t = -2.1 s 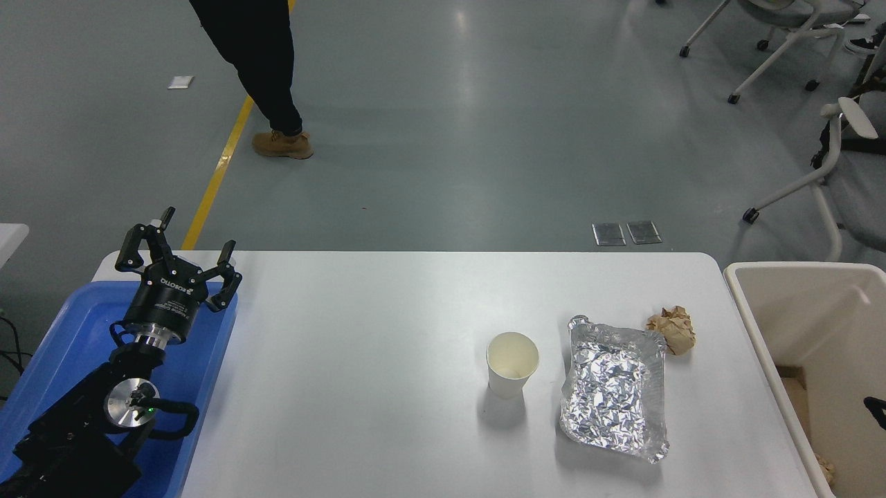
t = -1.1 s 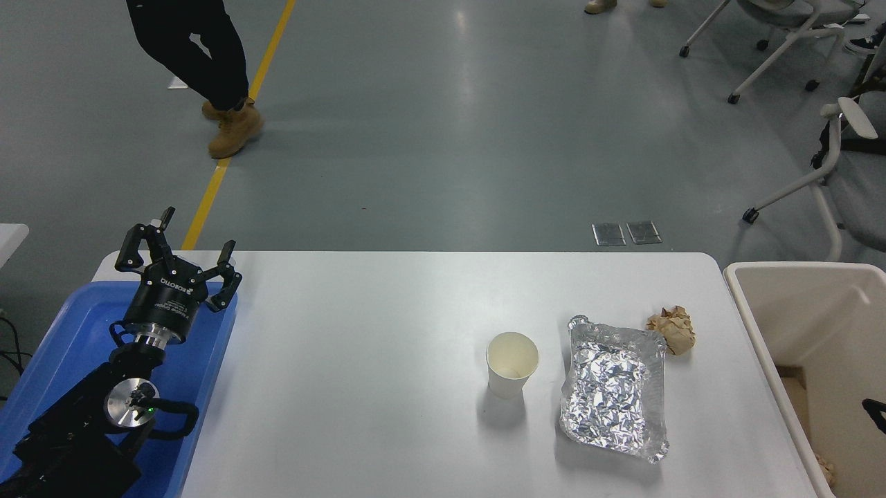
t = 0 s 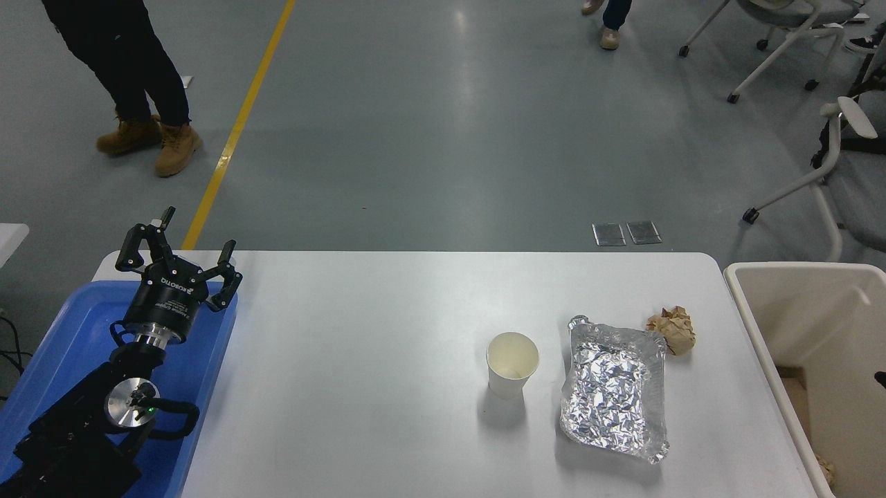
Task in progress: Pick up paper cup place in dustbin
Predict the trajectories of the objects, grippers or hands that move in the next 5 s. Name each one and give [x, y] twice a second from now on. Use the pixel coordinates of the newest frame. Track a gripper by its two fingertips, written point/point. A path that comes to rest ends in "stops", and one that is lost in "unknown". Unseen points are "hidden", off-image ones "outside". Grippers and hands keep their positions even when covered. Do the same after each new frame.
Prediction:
white paper cup: [511, 365] [511, 365] [511, 365] [511, 365] [511, 365] [511, 365] [511, 365] [511, 365] [513, 361] [521, 338] [550, 252]
robot's right gripper: outside [860, 206]/outside [718, 157]/[772, 193] [637, 162]/[707, 190] [584, 197]/[659, 211] [537, 275]/[602, 281] [497, 338]/[555, 345] [506, 355]/[560, 364] [536, 360]/[550, 361] [544, 361]/[544, 361] [569, 273]/[569, 273]

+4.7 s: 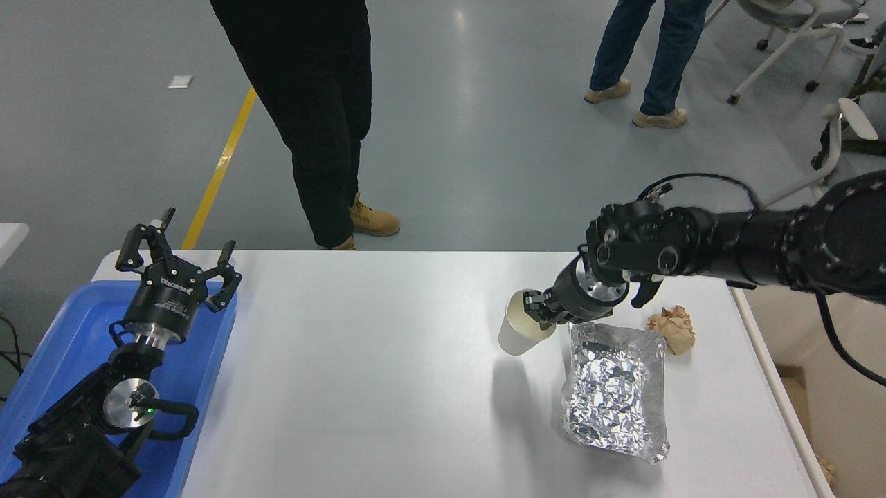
white paper cup: [526, 322] [570, 198] [603, 156] [752, 91] hidden hidden hidden [873, 383] [871, 386] hidden hidden
robot's right gripper: [549, 334]/[549, 334] [591, 221]/[591, 221] [625, 169]/[625, 169] [747, 104]/[747, 104] outside outside outside outside [883, 379]/outside outside [876, 267]/outside

